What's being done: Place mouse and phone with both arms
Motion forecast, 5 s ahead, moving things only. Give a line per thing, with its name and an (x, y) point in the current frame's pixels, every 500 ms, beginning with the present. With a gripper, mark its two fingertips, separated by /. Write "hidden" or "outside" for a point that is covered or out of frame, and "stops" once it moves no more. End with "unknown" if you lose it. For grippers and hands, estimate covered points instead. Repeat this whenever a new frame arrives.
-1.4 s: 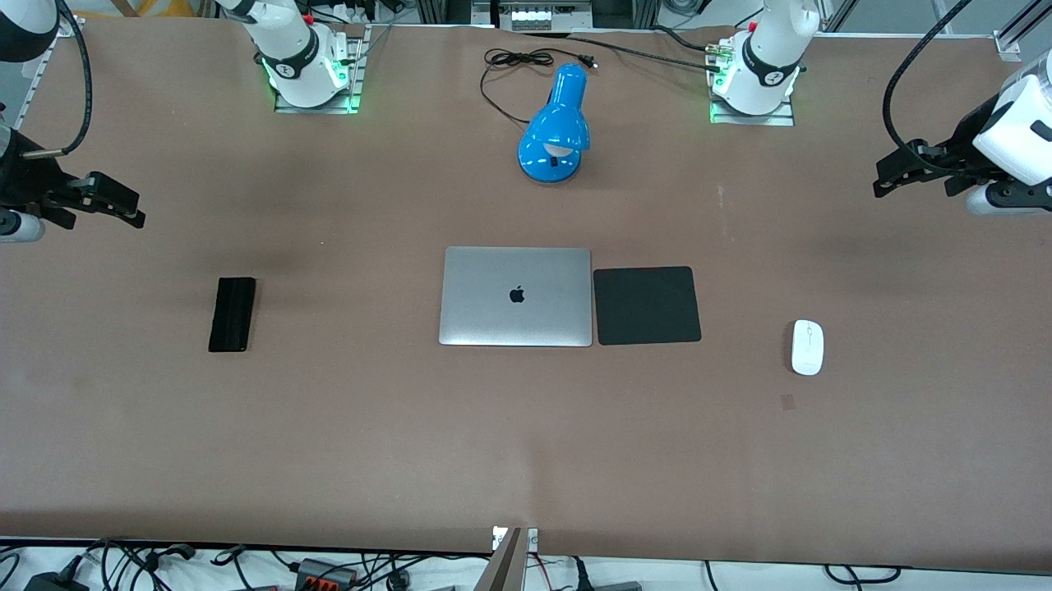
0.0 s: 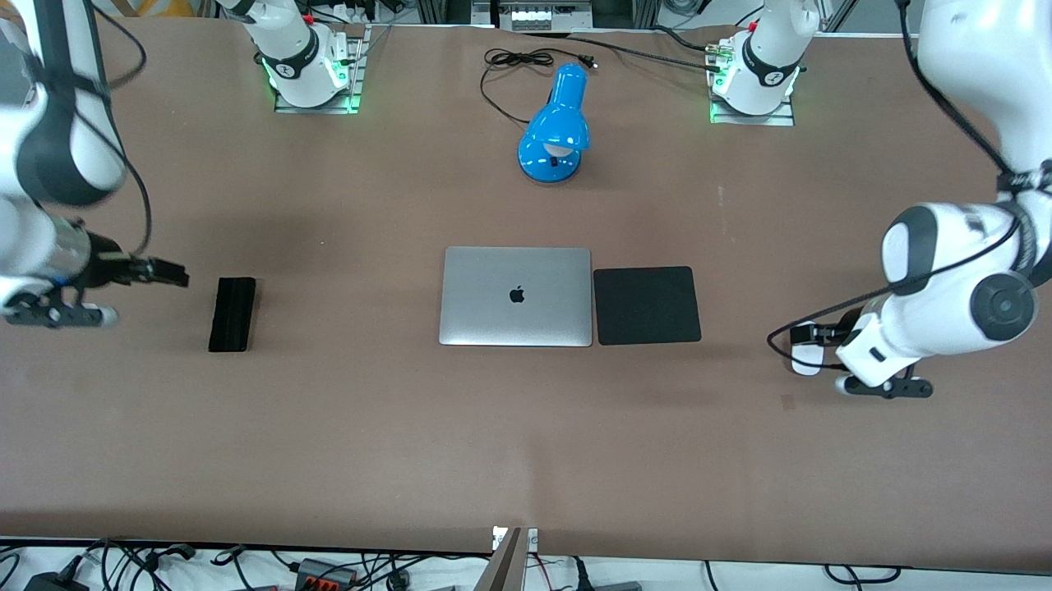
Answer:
black phone: (232, 314) (232, 314) (232, 314) (232, 314) (232, 314) (232, 314) (232, 313) (254, 310) (318, 309) (383, 306) (400, 305)
white mouse: (807, 346) (807, 346) (807, 346) (807, 346) (806, 346) (804, 346) (797, 346) (768, 338) (707, 317) (657, 302) (647, 297)
robot's left gripper: (794, 341)/(843, 343) (787, 352)/(834, 358) (783, 345)/(827, 351) (781, 344)/(824, 352) (784, 346)/(826, 354) (789, 349)/(817, 354) (782, 349)/(810, 356) (758, 343)/(788, 350) (692, 321)/(721, 325) (641, 305)/(670, 308) (632, 302)/(659, 304)
robot's right gripper: (132, 280)/(184, 281) (173, 308)/(219, 310) (195, 309)/(238, 310) (204, 321)/(247, 322) (208, 324)/(250, 325) (208, 323)/(250, 323) (213, 322)/(247, 322) (217, 318)/(253, 317) (295, 321)/(331, 316) (367, 315)/(402, 314) (379, 314)/(414, 313)

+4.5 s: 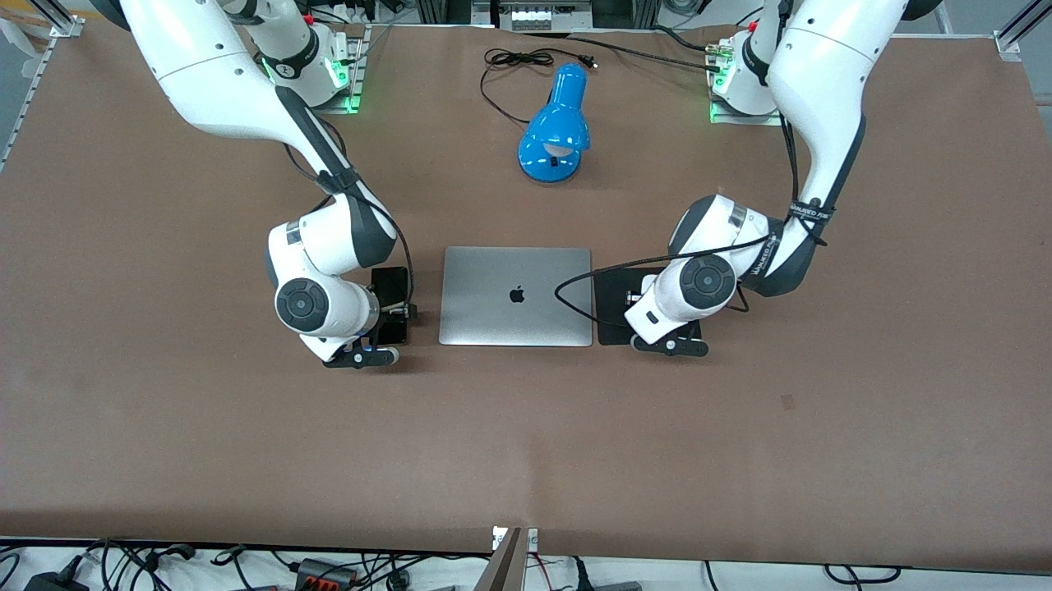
robot's left gripper: (639, 305)/(668, 308) (630, 301)/(658, 303) (627, 298)/(654, 300) (629, 300)/(672, 302) (753, 305)/(808, 306) (851, 264)/(913, 266) (849, 230)/(914, 227) (869, 225)/(934, 222) stops
robot's right gripper: (368, 315)/(403, 314) (382, 314)/(416, 312) (382, 314)/(423, 312) (338, 319)/(386, 320) (242, 304)/(297, 310) (105, 297)/(166, 302) (53, 268)/(119, 268) (73, 237)/(137, 236) (74, 228)/(139, 227) stops

